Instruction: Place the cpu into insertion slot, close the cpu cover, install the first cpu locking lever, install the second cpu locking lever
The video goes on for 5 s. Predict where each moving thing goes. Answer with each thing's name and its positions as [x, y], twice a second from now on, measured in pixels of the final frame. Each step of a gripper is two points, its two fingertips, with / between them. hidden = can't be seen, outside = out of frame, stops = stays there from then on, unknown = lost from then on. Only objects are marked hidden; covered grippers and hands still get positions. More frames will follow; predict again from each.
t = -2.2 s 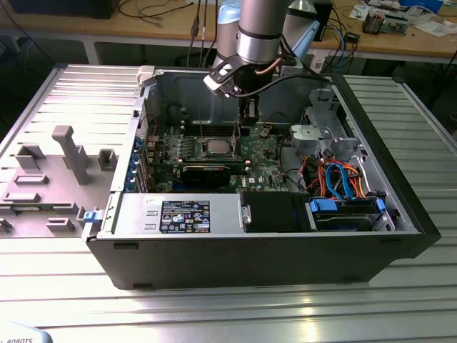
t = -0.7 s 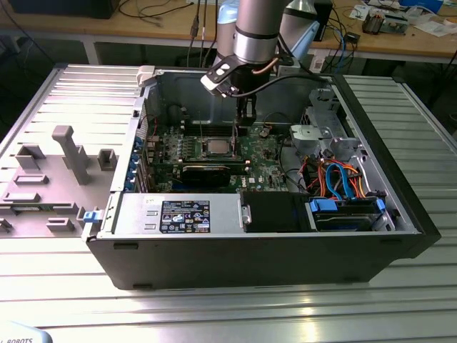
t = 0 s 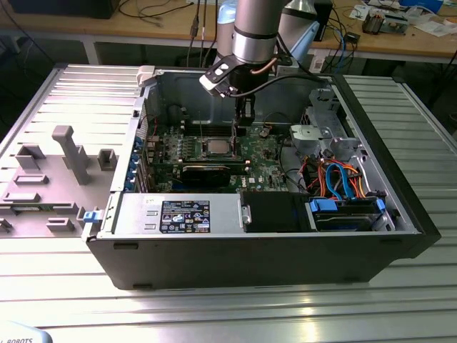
metal CPU socket cover: [233, 139] [224, 144] [220, 146] stops
gripper: [240, 134]/[240, 134] [240, 134]/[240, 134] [239, 134]/[239, 134] [239, 134]/[239, 134] [239, 134]/[239, 134] [238, 134]/[238, 134] [237, 134]/[237, 134] [237, 134]/[237, 134] [236, 134]/[236, 134] [234, 135]/[234, 134] [230, 135]/[230, 135]

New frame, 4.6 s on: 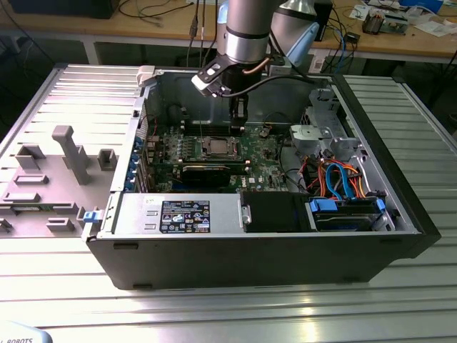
gripper: [233, 135]/[233, 134] [230, 135]/[230, 135] [228, 137]/[228, 136] [224, 140]/[224, 140] [216, 142]/[216, 142] [215, 143]/[215, 143] stops

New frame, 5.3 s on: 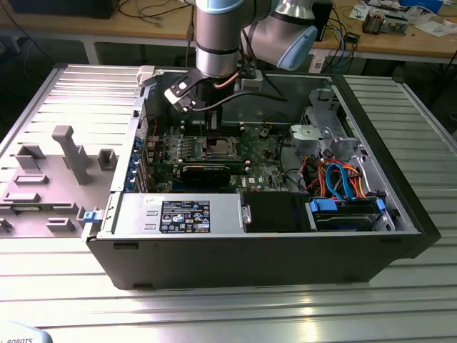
gripper: [212, 144]/[212, 144] [209, 147]/[209, 147] [209, 148]/[209, 148] [210, 146]/[210, 146] [220, 146]/[220, 146] [220, 146]/[220, 146] [220, 146]/[220, 146] [221, 146]/[221, 146] [221, 146]/[221, 146] [221, 142]/[221, 141] [221, 141]/[221, 141]

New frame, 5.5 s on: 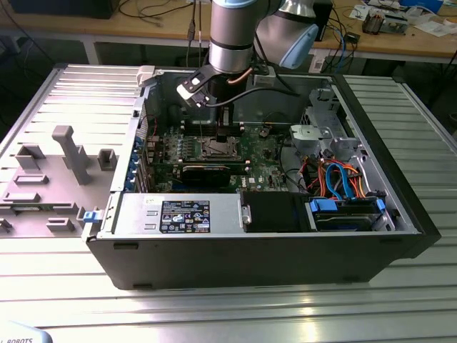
gripper: [221, 141]/[221, 141] [221, 139]/[221, 139] [222, 131]/[222, 131] stops

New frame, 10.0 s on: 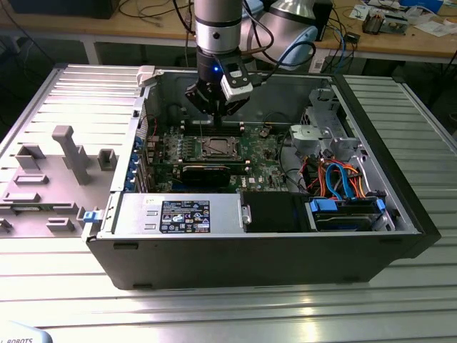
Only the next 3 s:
gripper: [217, 128]/[217, 128] [213, 128]/[213, 128] [212, 128]/[212, 128] [208, 128]/[208, 128] [200, 128]/[200, 128] [196, 128]/[195, 128] [195, 126]/[194, 126]

